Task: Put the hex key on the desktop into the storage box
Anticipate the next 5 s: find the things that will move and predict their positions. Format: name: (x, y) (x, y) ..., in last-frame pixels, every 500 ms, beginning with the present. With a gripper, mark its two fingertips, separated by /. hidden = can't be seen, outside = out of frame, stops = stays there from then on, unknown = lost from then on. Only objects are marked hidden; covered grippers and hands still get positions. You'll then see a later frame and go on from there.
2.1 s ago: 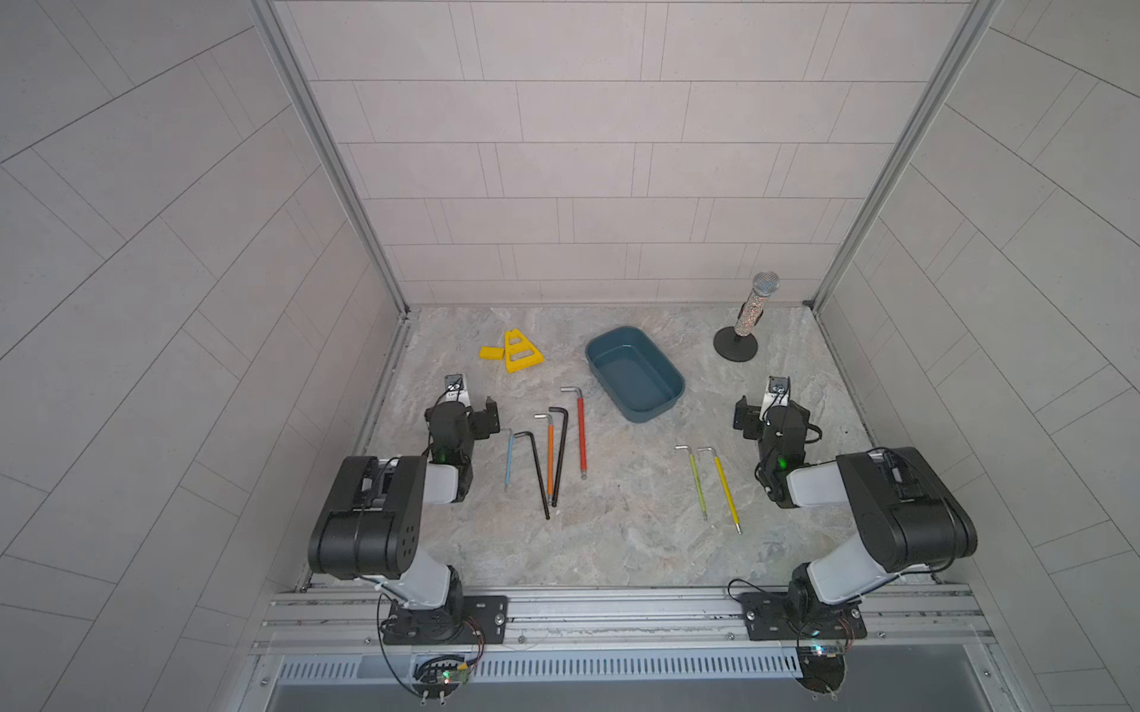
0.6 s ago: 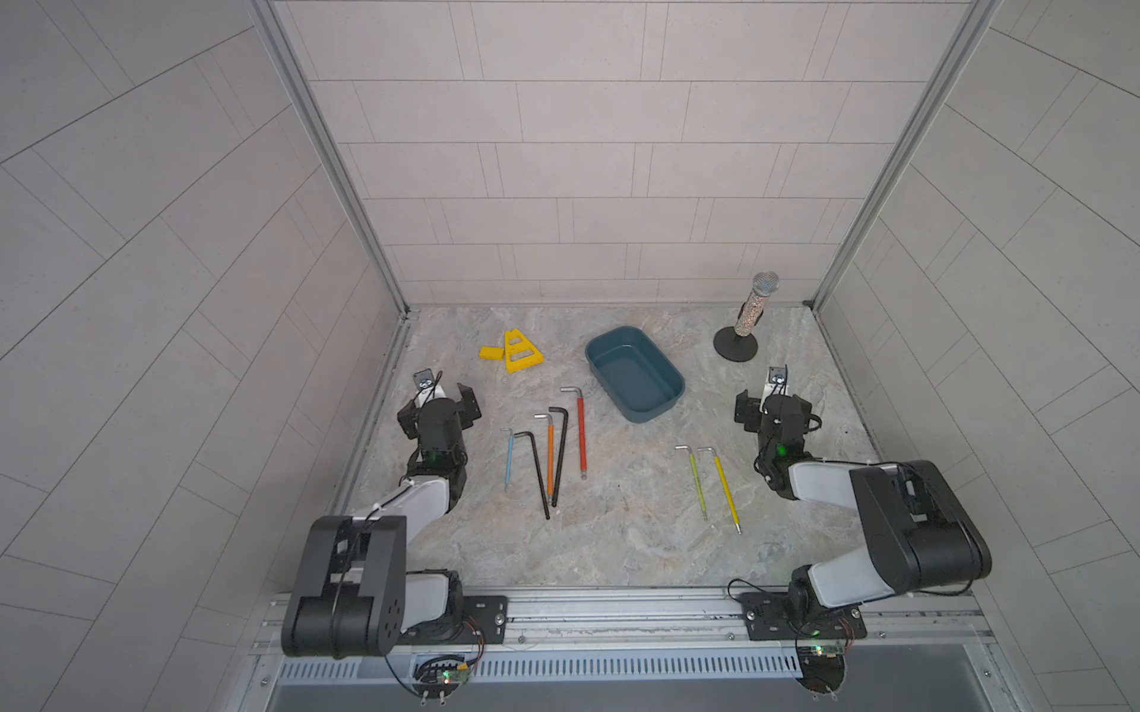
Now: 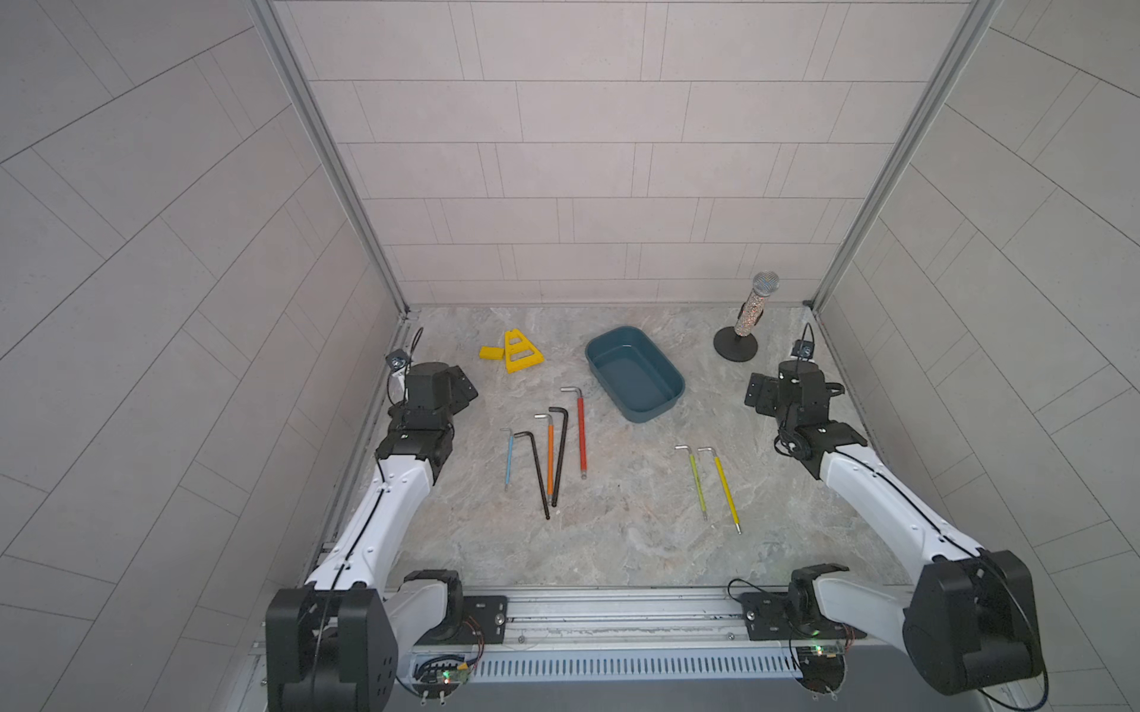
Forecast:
lime green hex key: (696, 481) (696, 481) (696, 481) (696, 481) (696, 481) (696, 481) (696, 481) (698, 471) (697, 444) (686, 406) (666, 381)
left gripper: (413, 374)/(460, 367) (486, 374)/(502, 399) (510, 386)/(526, 411) (520, 394)/(534, 419) (526, 401)/(539, 428) (529, 406)/(541, 433) (529, 406)/(541, 431) (530, 403)/(545, 428) (534, 386)/(555, 408) (554, 357)/(564, 379) (578, 344)/(565, 377)
right gripper: (753, 379)/(807, 386) (746, 404)/(791, 411) (726, 428)/(763, 430) (710, 450)/(742, 450) (695, 471)/(722, 470) (684, 482)/(706, 481) (686, 480)/(700, 478) (692, 470)/(701, 468) (692, 445)/(701, 443) (681, 407)/(690, 405) (662, 379)/(671, 378)

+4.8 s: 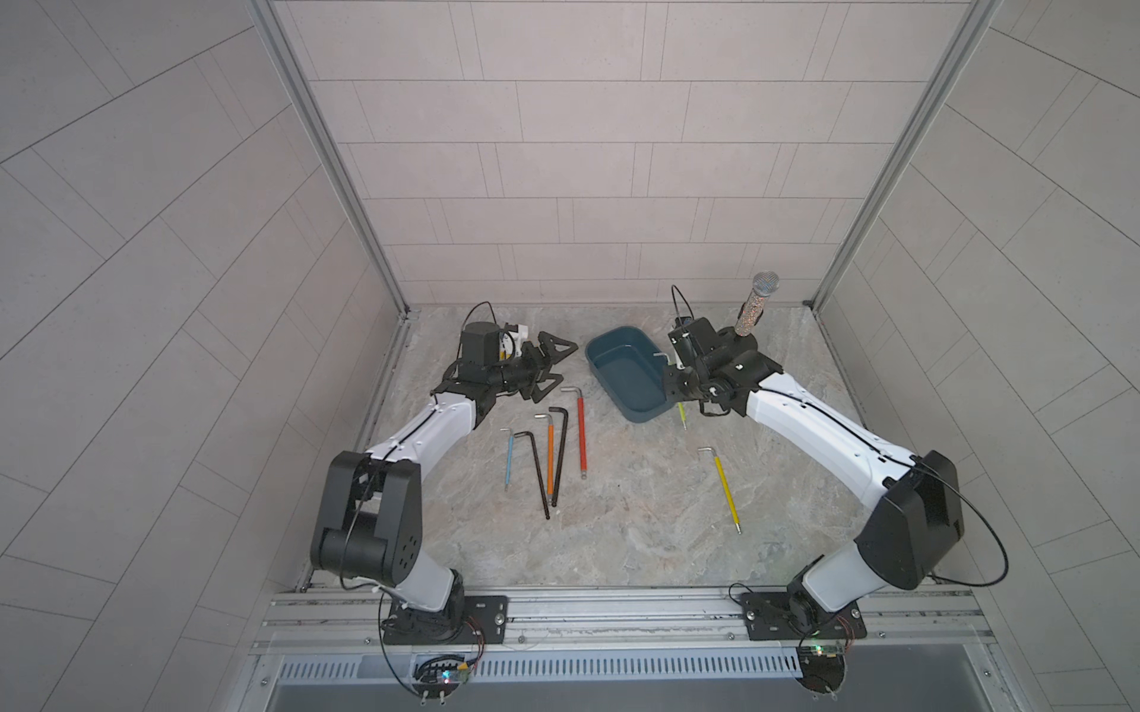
lime green hex key: (675, 388) (653, 371) (638, 366) (637, 377) stops
left gripper: (577, 345)/(563, 377) (579, 342)/(569, 376) (579, 339)/(570, 375) (575, 337)/(566, 372) (573, 343)/(561, 377) (585, 362)/(567, 392) (598, 382)/(573, 395) (603, 391)/(575, 401) stops
right gripper: (672, 386)/(680, 384) (648, 369)/(657, 367) (633, 363)/(642, 362) (631, 375)/(643, 372) (637, 365)/(653, 362) (671, 373)/(690, 372) (715, 438)/(736, 438) (722, 472)/(743, 471) (717, 485)/(738, 482) stops

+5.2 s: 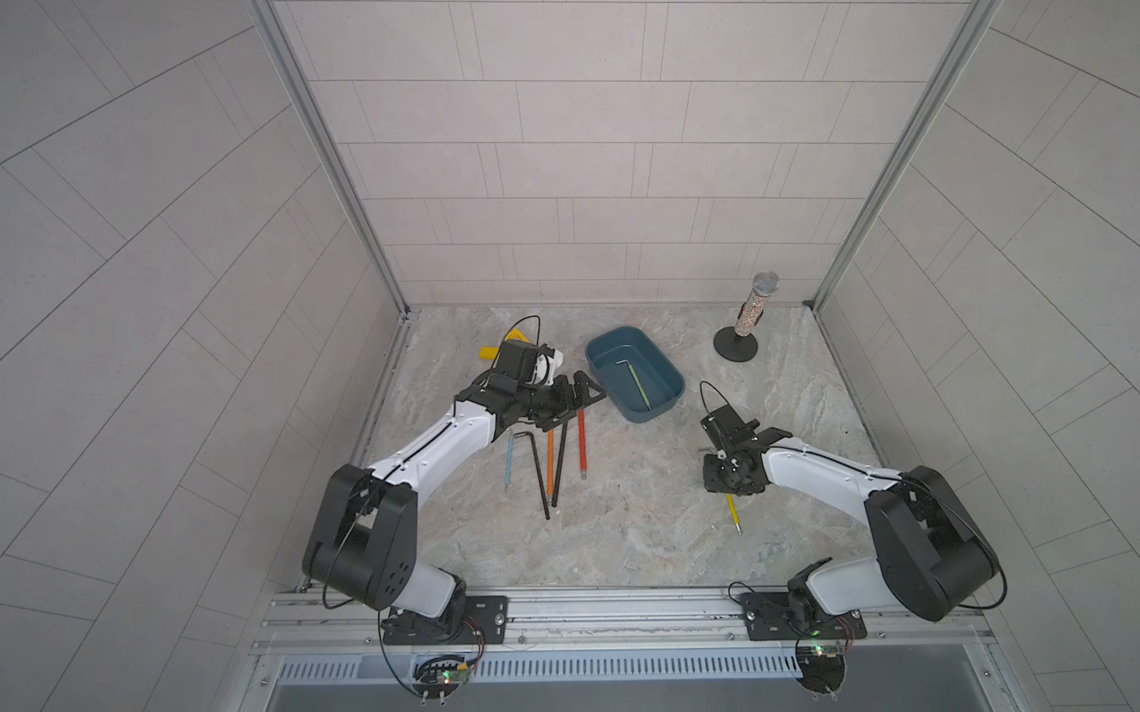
yellow hex key: (725, 486) (724, 487) (721, 488) (719, 486) (723, 478) (719, 445) (708, 414) (691, 388) (666, 372) (645, 368) (638, 376)
left gripper: (606, 393)/(575, 404) (606, 393)/(575, 404) (607, 395)/(577, 405) (608, 396)/(578, 407) (609, 397)/(581, 409) (619, 388)/(592, 403) (627, 370)/(599, 388) (625, 356)/(600, 378) (596, 347)/(581, 375) (590, 347)/(573, 374) (589, 345)/(568, 372)
right gripper: (716, 486)/(729, 482) (716, 485)/(727, 482) (715, 484)/(724, 482) (714, 481)/(723, 480) (718, 474)/(727, 474) (713, 444)/(724, 444) (702, 412)/(713, 412) (686, 385)/(697, 383) (661, 367)/(671, 365) (639, 363)/(648, 361) (632, 373)/(641, 371)

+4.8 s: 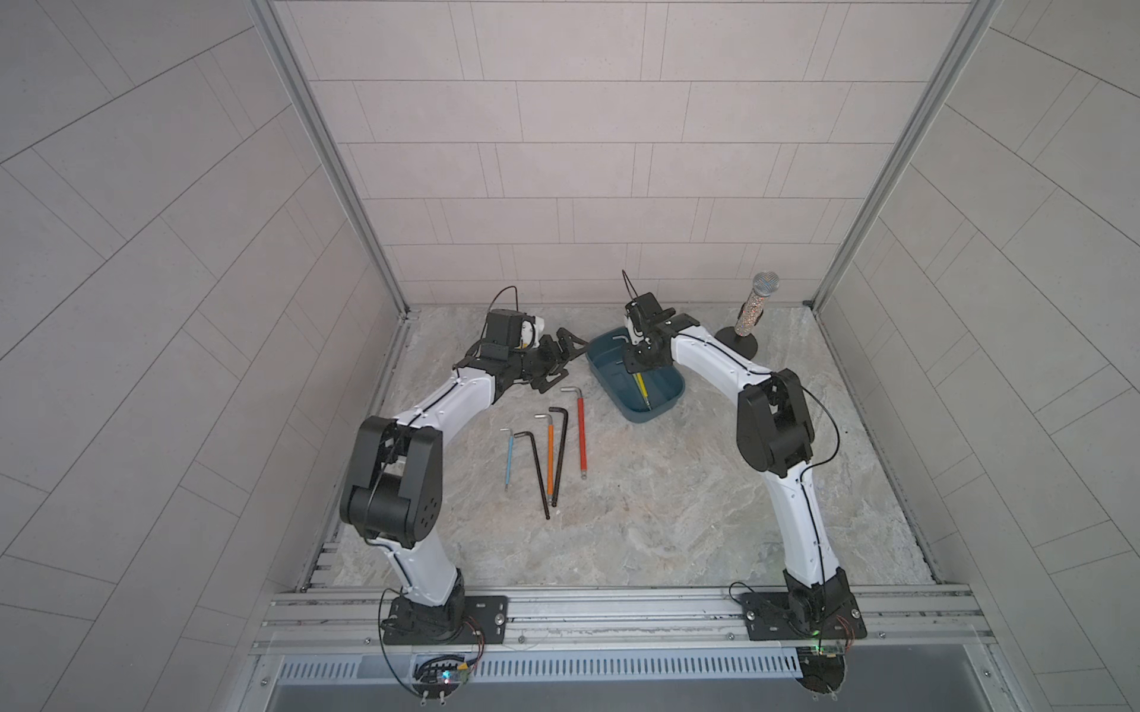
yellow hex key: (636, 368) (639, 384) (638, 395) (638, 395) (638, 395) hidden (638, 395) stops
left gripper: (588, 345)/(568, 372) (590, 345)/(568, 372) (590, 354)/(568, 383) (590, 364)/(572, 393) (543, 370)/(528, 403) (522, 368)/(502, 398) (515, 369)/(494, 400) stops
right gripper: (631, 365)/(639, 363) (634, 383)/(643, 381) (634, 393)/(650, 390) (639, 377)/(657, 376) (631, 380)/(649, 388) (612, 398)/(631, 401) (580, 420)/(600, 418) (570, 435)/(590, 433) (572, 438)/(588, 436) stops

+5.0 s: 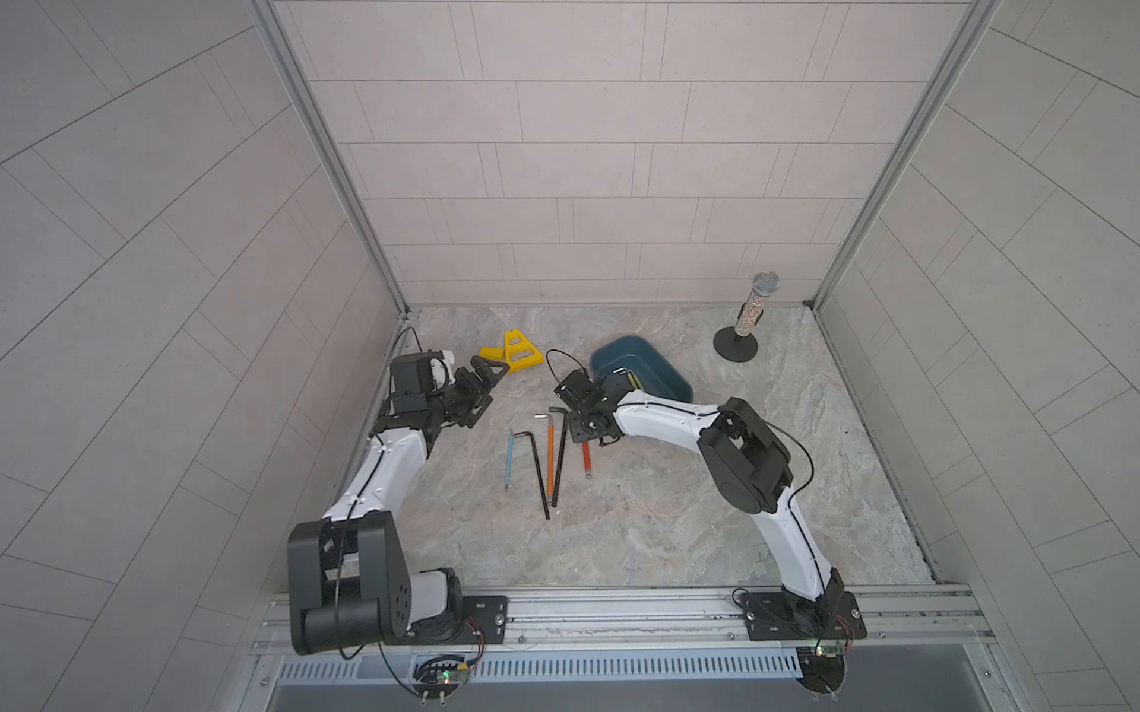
red hex key: (584, 431) (590, 429) (601, 435) (604, 411) (614, 384) (632, 381) (645, 382) stops
left gripper: (509, 368)/(492, 401) (508, 367)/(492, 401) (506, 366)/(490, 398) (510, 355)/(495, 387) (540, 341)/(522, 372) (551, 338)/(531, 368) (559, 337)/(538, 366) stops
right gripper: (579, 434)/(590, 433) (586, 434)/(597, 431) (595, 438)/(606, 435) (599, 415)/(610, 411) (609, 388)/(619, 384) (625, 380)/(636, 376) (638, 378)/(648, 374) (637, 385)/(648, 382) stops

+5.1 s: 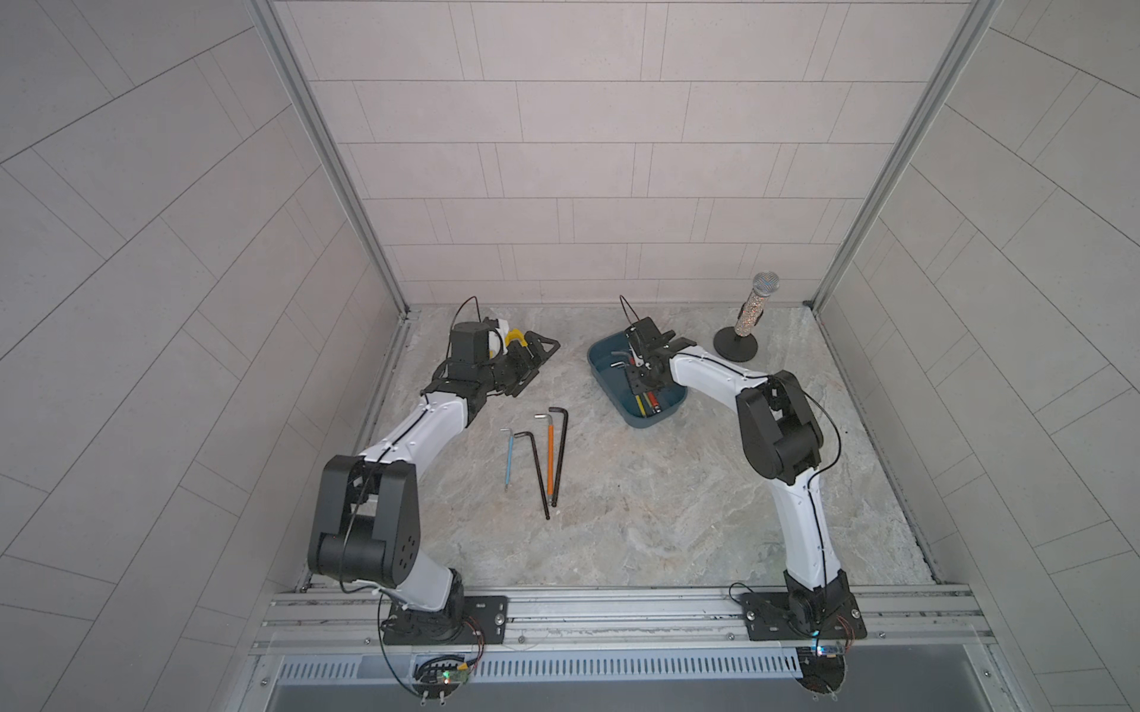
left gripper: (561, 342)/(540, 368) (550, 353)/(529, 381) (540, 361)/(520, 390) (533, 365)/(513, 395) (533, 365)/(513, 395) (525, 364)/(505, 395) (514, 363)/(493, 394) (509, 362)/(488, 392) stops
right gripper: (643, 386)/(655, 383) (654, 378)/(668, 376) (660, 385)/(674, 383) (651, 395)/(665, 393) (648, 395)/(662, 393) (629, 399)/(645, 397) (602, 404)/(621, 403) (572, 421)/(593, 420) (557, 436)/(578, 434) (561, 443)/(577, 442) (575, 442)/(586, 444)

